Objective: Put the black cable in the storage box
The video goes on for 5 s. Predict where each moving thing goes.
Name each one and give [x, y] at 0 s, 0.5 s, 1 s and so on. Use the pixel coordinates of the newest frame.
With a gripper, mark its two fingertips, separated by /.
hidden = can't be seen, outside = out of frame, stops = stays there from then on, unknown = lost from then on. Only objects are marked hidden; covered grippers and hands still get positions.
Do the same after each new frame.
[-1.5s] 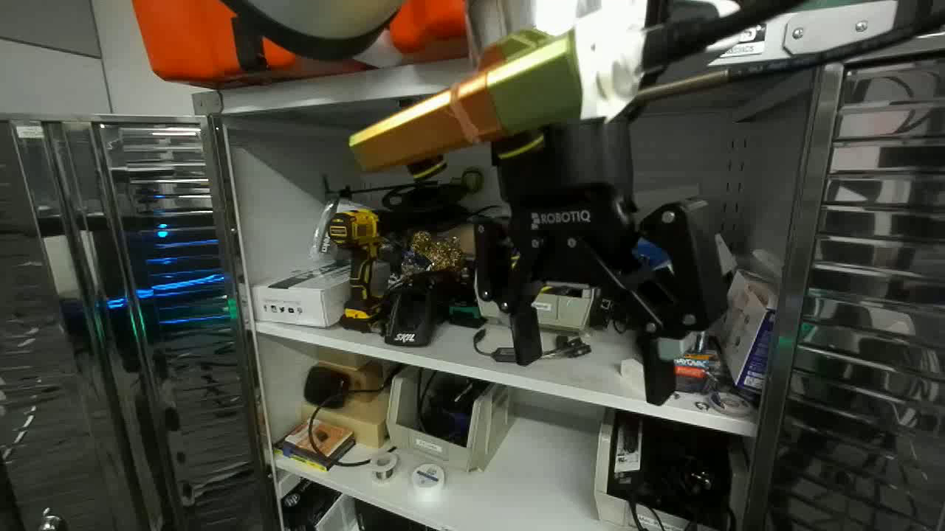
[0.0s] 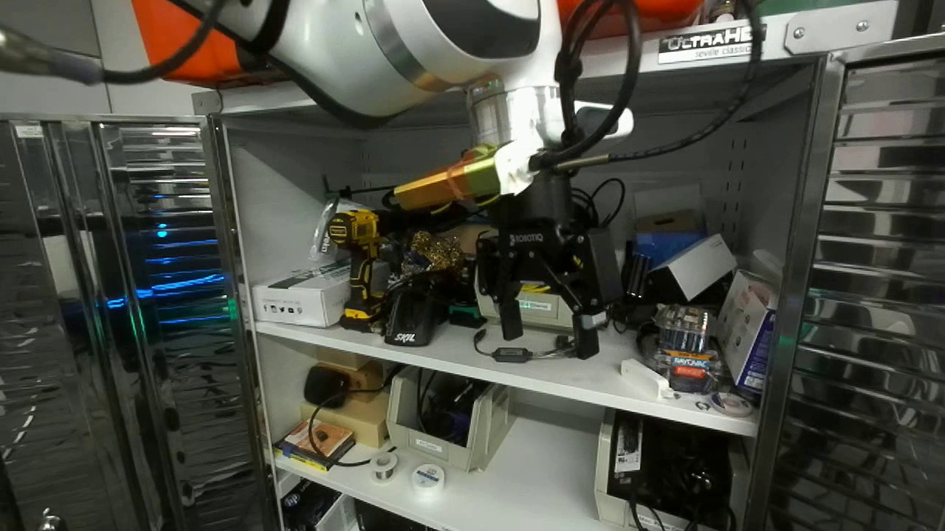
black cable with inline module: [527, 351] [527, 351] [527, 351] [527, 351] [527, 351] [527, 351] [527, 351] [512, 359] [508, 366] [487, 388] [507, 366]
gripper: [593, 357]/[521, 341] [561, 368]/[519, 344] [555, 359]/[524, 333] [548, 362]/[521, 333] [543, 362]/[519, 331] [533, 363]/[511, 334] [526, 365]/[506, 344] [525, 369]/[516, 361] [519, 374]/[508, 368] [501, 395]/[489, 390] [520, 370]/[507, 363]

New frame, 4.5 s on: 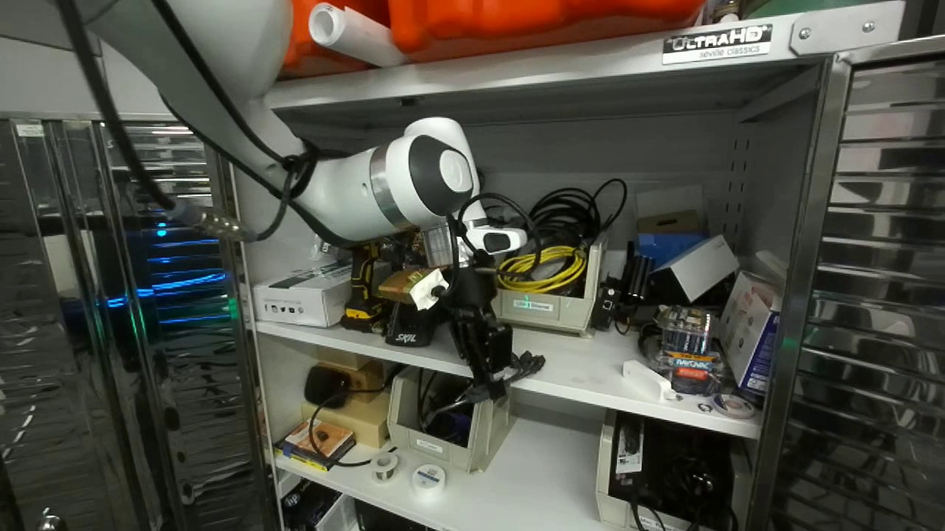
black cable with inline module: [486, 389] [506, 367] [521, 326] [535, 263] [546, 246] stops
gripper: [500, 396]/[488, 390] [519, 372]/[506, 365] [541, 335]/[527, 327] [543, 272]/[531, 263] [554, 257]/[543, 246] [550, 249]/[540, 240] [562, 257]/[534, 239] [552, 273]/[518, 259] [522, 302]/[483, 291] [474, 342]/[426, 329] [404, 373]/[341, 354]

